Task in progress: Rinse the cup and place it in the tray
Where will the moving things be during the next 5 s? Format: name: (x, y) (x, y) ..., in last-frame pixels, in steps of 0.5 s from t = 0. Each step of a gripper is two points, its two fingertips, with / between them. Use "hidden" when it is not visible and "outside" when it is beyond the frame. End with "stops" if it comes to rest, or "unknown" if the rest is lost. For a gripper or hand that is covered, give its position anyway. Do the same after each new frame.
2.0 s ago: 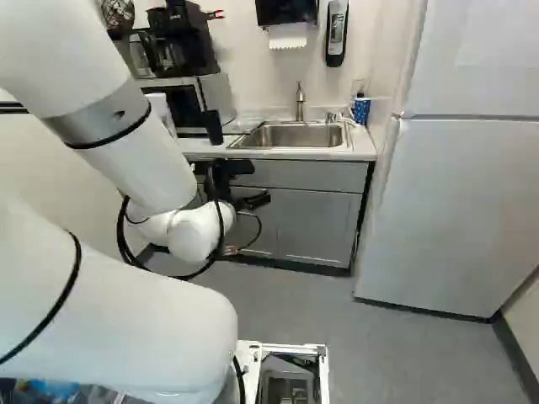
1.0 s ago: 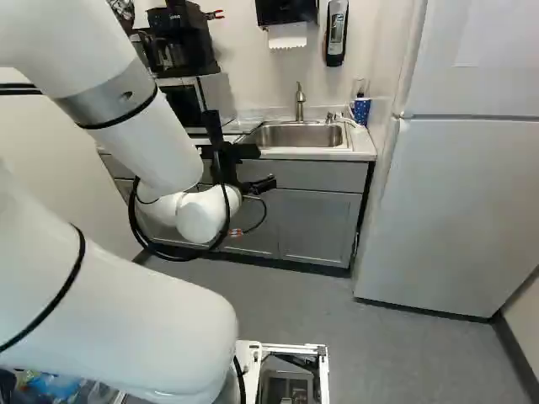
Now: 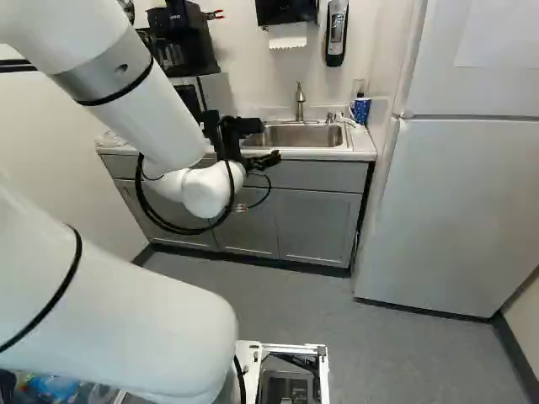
black gripper with orange fingertips: (234, 155)/(277, 154) (233, 147)/(276, 146) (233, 142)/(276, 140) (232, 138)/(275, 136) (232, 133)/(276, 131) (232, 128)/(276, 125) (232, 123)/(276, 120) (232, 119)/(276, 117) (232, 115)/(276, 113) (232, 112)/(276, 109) (231, 108)/(275, 104)

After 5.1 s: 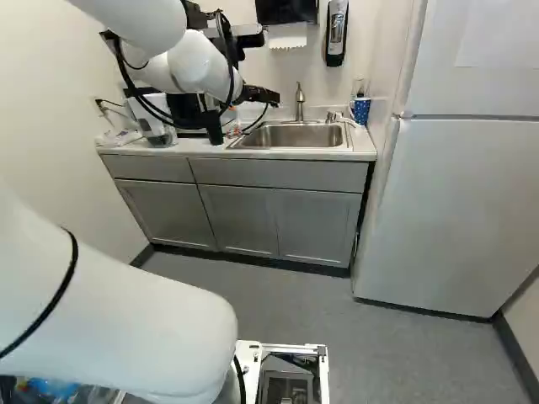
metal faucet handle: (299, 87) (299, 87) (299, 87) (294, 88) (288, 89) (281, 90) (280, 91) (280, 92) (289, 93) (298, 93) (308, 93)

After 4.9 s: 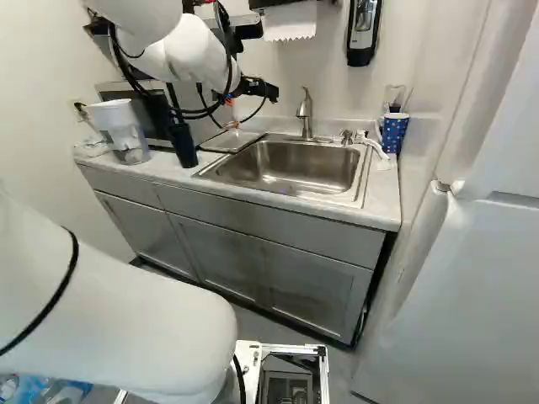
metal faucet handle: (307, 93) (315, 94) stops
black gripper with orange fingertips: (231, 104)/(275, 99) (231, 104)/(275, 99) (231, 104)/(275, 99) (231, 104)/(275, 99) (231, 104)/(275, 99) (237, 101)/(279, 98) (246, 100)/(286, 96) (253, 98)/(293, 94) (258, 96)/(298, 92) (262, 96)/(301, 92) (267, 96)/(306, 92)

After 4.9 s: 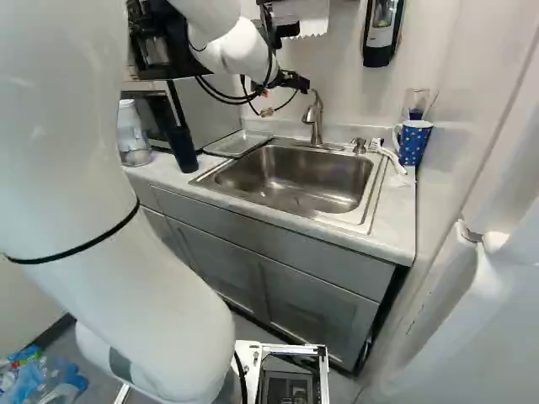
black gripper with orange fingertips: (266, 96)/(305, 92) (272, 99)/(310, 95) (275, 100)/(313, 97) (275, 100)/(313, 97) (277, 99)/(314, 96) (278, 97)/(315, 94) (279, 93)/(316, 91) (280, 90)/(317, 88) (276, 89)/(313, 87) (264, 91)/(303, 88) (251, 102)/(290, 98)

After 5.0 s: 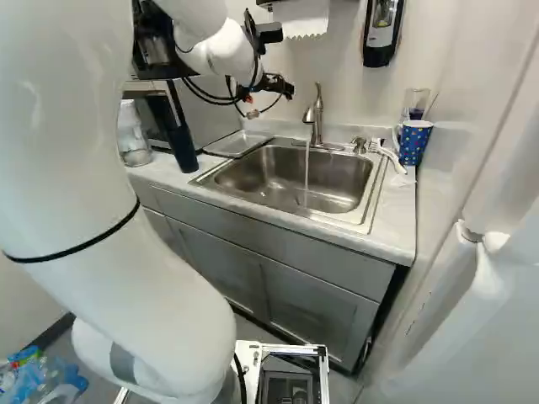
black gripper with orange fingertips: (251, 102)/(290, 98) (242, 128)/(286, 123) (248, 149)/(292, 146) (255, 162)/(300, 159) (262, 174)/(308, 173) (262, 174)/(308, 173) (262, 174)/(308, 173) (253, 170)/(298, 167) (240, 164)/(283, 160) (226, 163)/(268, 157) (211, 164)/(253, 157)

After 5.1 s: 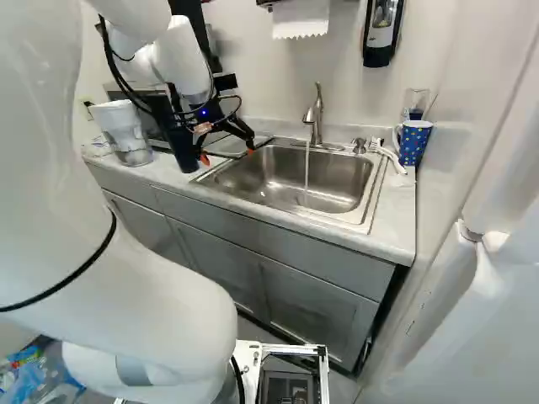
black gripper with orange fingertips: (208, 165)/(250, 157) (192, 167)/(235, 157) (179, 166)/(222, 155) (172, 160)/(215, 148) (169, 152)/(211, 141) (165, 144)/(208, 133) (165, 143)/(207, 132) (167, 151)/(208, 141) (165, 156)/(207, 147) stops

